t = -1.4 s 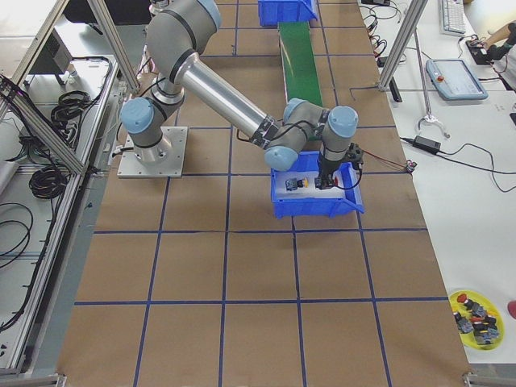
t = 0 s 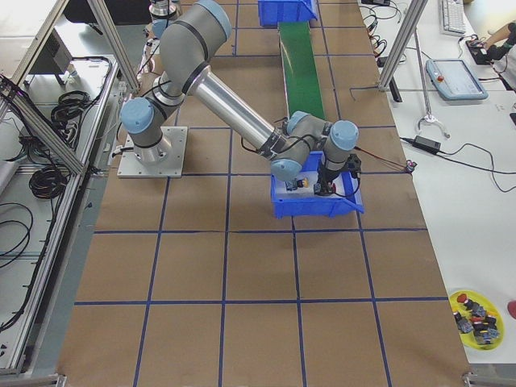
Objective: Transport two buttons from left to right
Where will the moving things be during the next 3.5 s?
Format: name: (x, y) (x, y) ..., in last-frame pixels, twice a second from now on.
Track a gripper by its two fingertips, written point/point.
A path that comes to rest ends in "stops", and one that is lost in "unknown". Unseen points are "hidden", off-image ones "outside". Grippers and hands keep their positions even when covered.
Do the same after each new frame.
robot's right gripper: (321, 183)/(323, 195) (326, 172)/(330, 193) (325, 142)/(330, 163) (316, 89)/(323, 108) (289, 57)/(291, 74) (279, 48)/(281, 63) stops

